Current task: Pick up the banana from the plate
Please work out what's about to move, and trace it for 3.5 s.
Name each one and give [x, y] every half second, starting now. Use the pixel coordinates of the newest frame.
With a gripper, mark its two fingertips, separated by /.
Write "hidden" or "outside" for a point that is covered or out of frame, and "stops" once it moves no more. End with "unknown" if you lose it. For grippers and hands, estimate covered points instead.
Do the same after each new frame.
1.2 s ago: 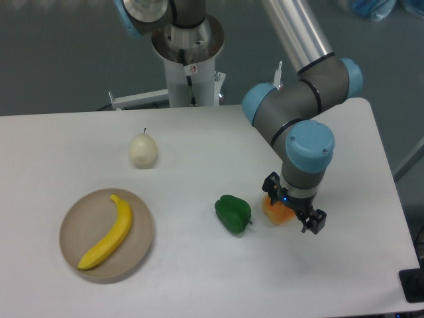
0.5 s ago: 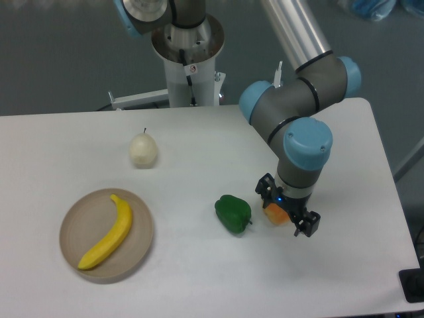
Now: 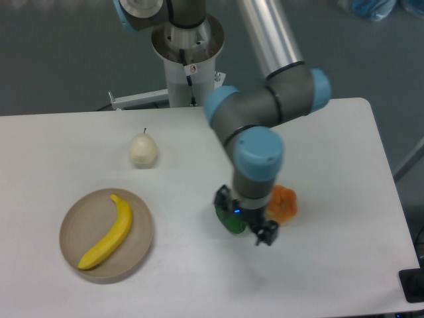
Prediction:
yellow banana: [110, 236] [110, 236] [110, 236] [110, 236] [110, 238] [127, 238] [180, 233] [233, 228]
gripper: [258, 242]/[228, 218] [183, 247]/[151, 228] [142, 244]/[113, 225] [131, 243]/[103, 227] [120, 242]/[110, 237] [117, 238]/[109, 235] [157, 232]/[148, 229] [248, 229]/[240, 226]

